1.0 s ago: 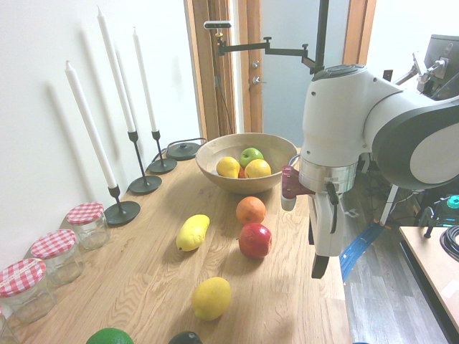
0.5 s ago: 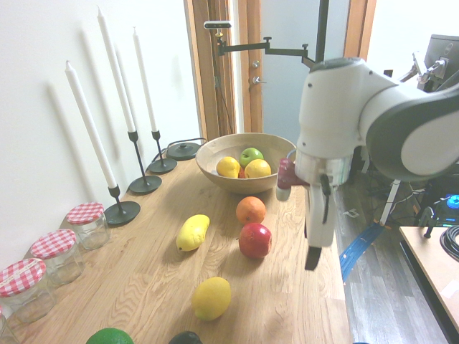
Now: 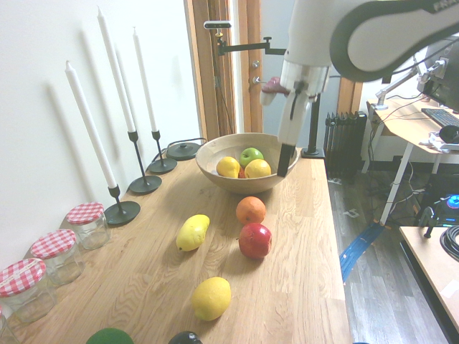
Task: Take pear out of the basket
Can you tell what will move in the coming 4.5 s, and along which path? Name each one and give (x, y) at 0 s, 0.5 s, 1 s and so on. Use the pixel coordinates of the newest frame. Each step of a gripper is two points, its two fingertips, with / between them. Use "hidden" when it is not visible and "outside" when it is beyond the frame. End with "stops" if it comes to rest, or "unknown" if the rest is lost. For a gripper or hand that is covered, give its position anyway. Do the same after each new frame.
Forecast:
round yellow fruit: (257, 171) (257, 171) (257, 171) (257, 171) (255, 171) (254, 171) (240, 152) (210, 193) (207, 239) (209, 244)
green apple: (251, 158) (251, 158) (251, 158) (250, 158) (249, 158) (248, 158) (257, 165) (254, 168) hidden hidden
gripper: (288, 154)/(281, 171) (274, 135)/(263, 145) (273, 157)/(261, 165) (264, 170)/(253, 179) (260, 170)/(249, 180) (259, 170)/(250, 177) (245, 149)/(237, 157) (216, 188)/(208, 204) (213, 231)/(205, 250) (215, 234)/(207, 254)

